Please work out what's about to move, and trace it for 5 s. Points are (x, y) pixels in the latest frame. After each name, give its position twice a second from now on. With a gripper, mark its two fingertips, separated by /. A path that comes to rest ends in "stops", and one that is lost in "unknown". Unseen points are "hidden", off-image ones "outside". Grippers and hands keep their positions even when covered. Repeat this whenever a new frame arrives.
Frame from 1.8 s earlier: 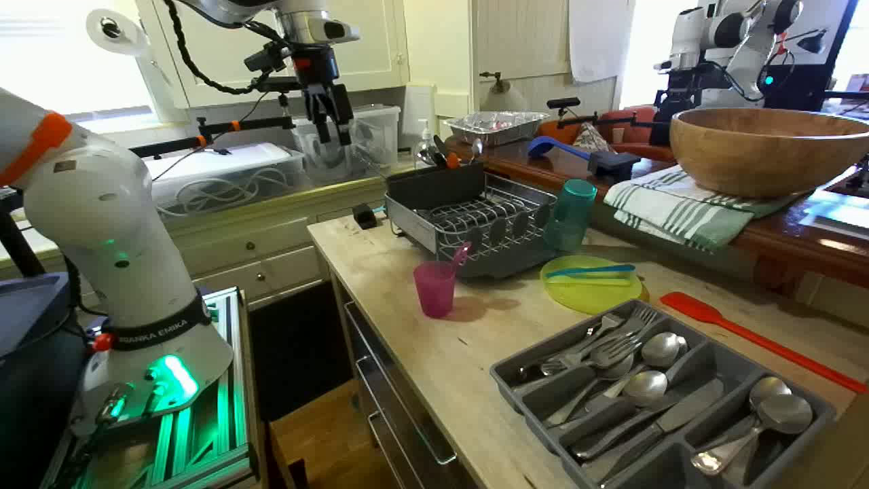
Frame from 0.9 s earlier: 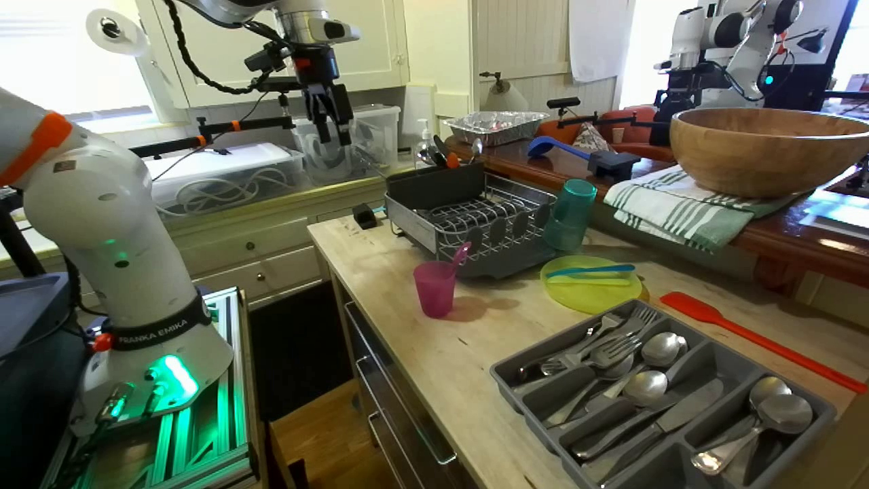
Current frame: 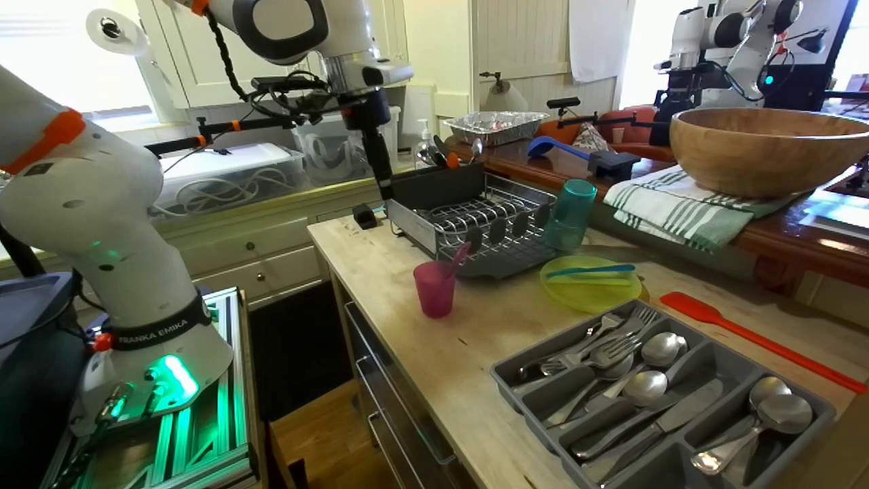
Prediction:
pink plastic cup: (434, 289) (434, 289) (434, 289) (434, 289) (434, 289) (435, 290) (448, 297) (461, 305) (468, 302) stops
pink plastic spoon: (448, 276) (448, 276) (448, 276) (448, 276) (448, 276) (448, 276) (453, 279) (459, 282) (465, 273) (469, 266) (474, 266)
gripper: (388, 197)/(382, 183) (412, 222)/(408, 203) (426, 228)/(423, 208) (455, 252)/(445, 230) (481, 248)/(455, 228) (483, 246)/(449, 229) (478, 256)/(450, 244) (470, 254)/(463, 252) (473, 245)/(469, 244) stops

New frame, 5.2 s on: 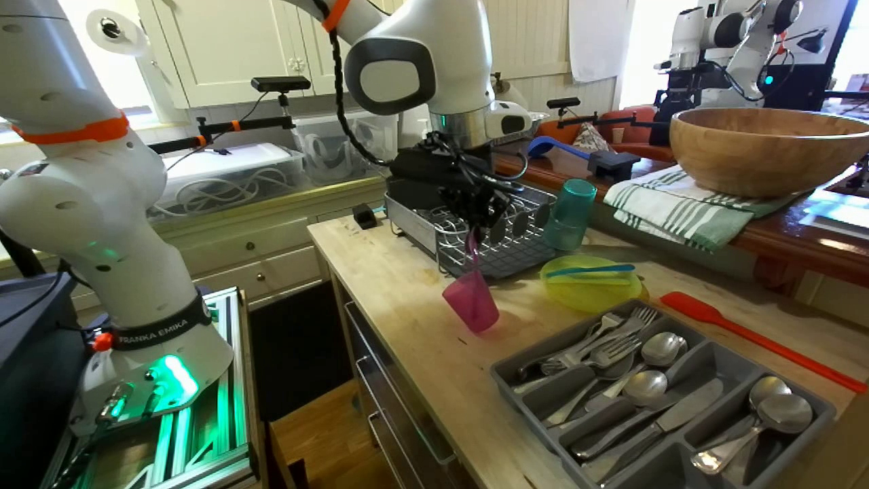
pink plastic cup: (471, 302) (490, 309) stops
pink plastic spoon: (475, 266) (479, 270) (483, 270) (487, 268) (489, 258) (479, 242) (470, 225) (452, 233) (434, 257) (426, 274) (426, 280)
gripper: (481, 242)/(477, 241) (486, 244)/(483, 243) (487, 244)/(484, 243) (493, 239)/(489, 238) (500, 228)/(497, 227) (503, 194)/(500, 194) (473, 182)/(470, 182) (450, 204)/(447, 205) (428, 230)/(424, 230) (423, 247)/(420, 247) (424, 258)/(421, 258)

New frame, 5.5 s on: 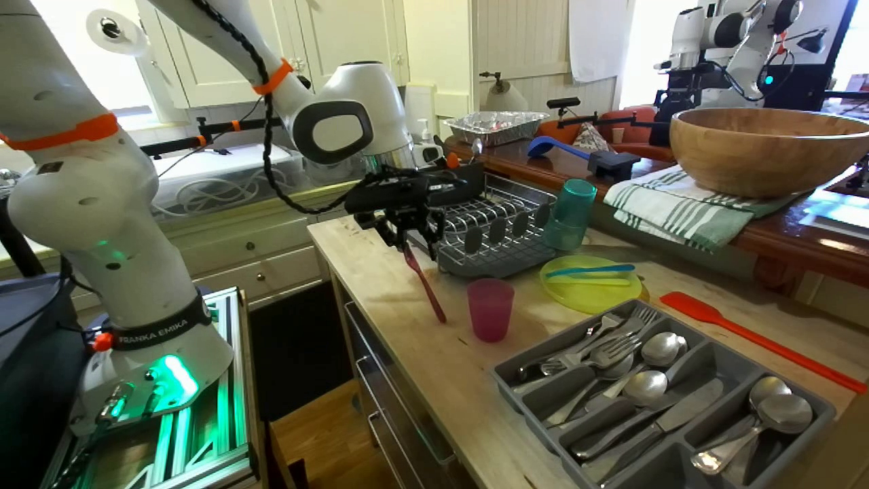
pink plastic cup: (490, 310) (490, 310) (490, 310) (490, 310) (490, 310) (490, 310) (490, 310) (487, 306) (485, 298) (478, 286) (466, 280)
pink plastic spoon: (425, 285) (428, 297) stops
gripper: (433, 258)/(412, 261) (442, 252)/(401, 258) (442, 252)/(401, 258) (443, 246)/(403, 248) (455, 240)/(422, 234) (467, 270)/(447, 253) (478, 291)/(465, 270) (479, 292)/(473, 284) (478, 280)/(476, 279) (471, 270)/(470, 269) (455, 263)/(454, 263)

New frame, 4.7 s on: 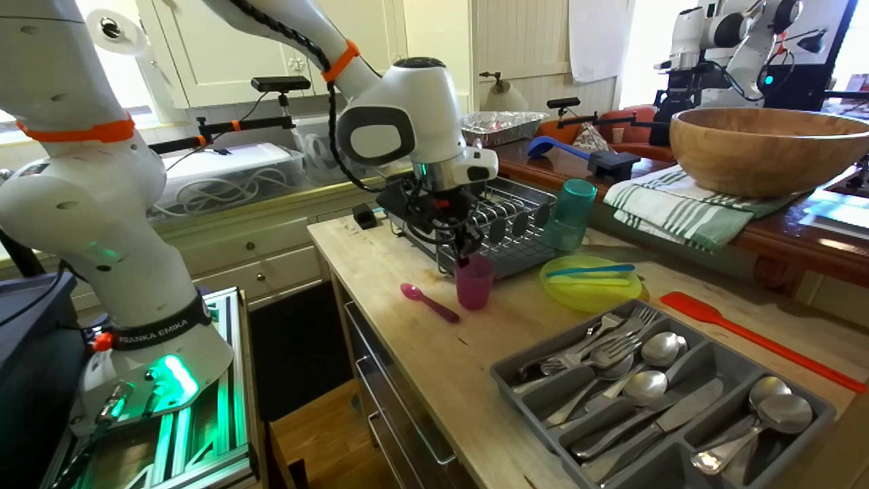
pink plastic cup: (474, 281) (459, 279) (445, 274) stops
gripper: (464, 265)/(462, 264) (448, 264)/(447, 263) (435, 261)/(431, 259) (440, 259)/(417, 252) (446, 248)/(411, 238) (446, 229)/(412, 220) (476, 218)/(448, 205) (524, 239)/(501, 221) (563, 259)/(541, 238) (569, 260)/(547, 239) (574, 266)/(551, 245)

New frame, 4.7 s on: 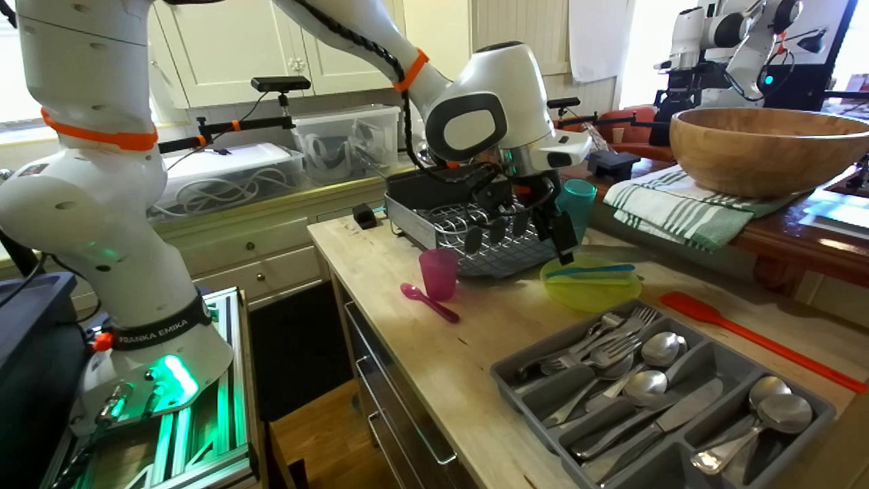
gripper: (567, 262)/(545, 240) (581, 269)/(558, 248) (591, 277)/(570, 253) (604, 281)/(582, 256) (605, 281)/(586, 259) (600, 276)/(590, 265) (602, 281)/(589, 265) (598, 273)/(595, 269) (601, 274)/(595, 268) (606, 279)/(591, 263) (600, 274)/(593, 267)

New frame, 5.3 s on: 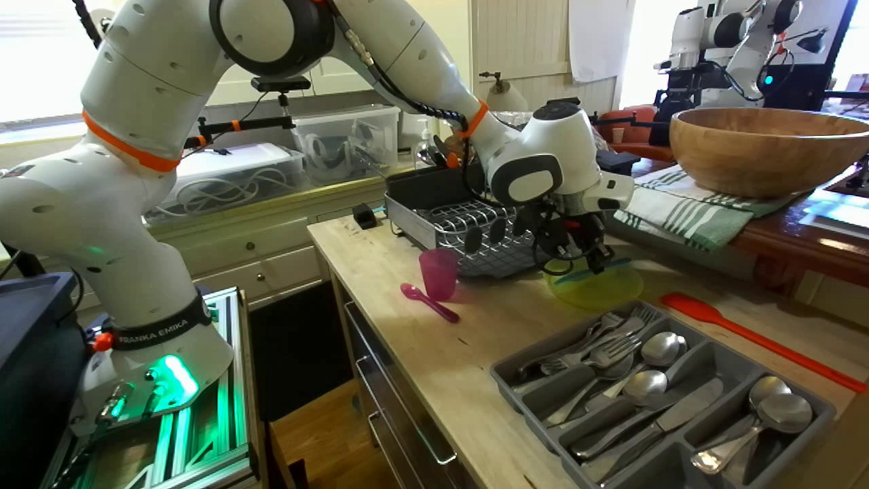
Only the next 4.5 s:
blue plastic knife: (593, 270) (599, 261) (606, 253) (613, 270) (620, 307) (634, 348) (659, 381) (673, 401) (669, 414) (664, 423)
gripper: (598, 272)/(595, 268) (605, 264)/(601, 260) (615, 252)/(611, 248) (620, 265)/(614, 261) (629, 308)/(621, 304) (640, 352)/(632, 346) (670, 382)/(661, 376) (685, 404)/(675, 397) (689, 405)/(675, 395) (718, 401)/(665, 368)

